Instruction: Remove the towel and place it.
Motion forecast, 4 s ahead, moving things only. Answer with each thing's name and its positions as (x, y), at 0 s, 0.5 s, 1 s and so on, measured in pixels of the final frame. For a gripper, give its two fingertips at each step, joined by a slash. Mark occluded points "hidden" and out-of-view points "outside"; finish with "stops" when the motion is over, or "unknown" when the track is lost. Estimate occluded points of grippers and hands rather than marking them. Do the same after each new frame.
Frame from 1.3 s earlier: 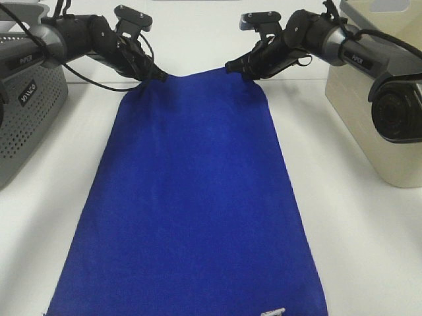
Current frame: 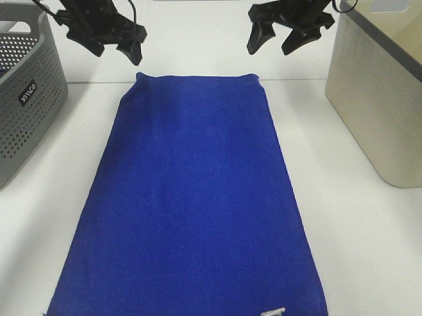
right gripper: (251, 53)/(286, 54) (285, 11)/(328, 13) (326, 1)/(377, 5) outside outside outside outside outside outside

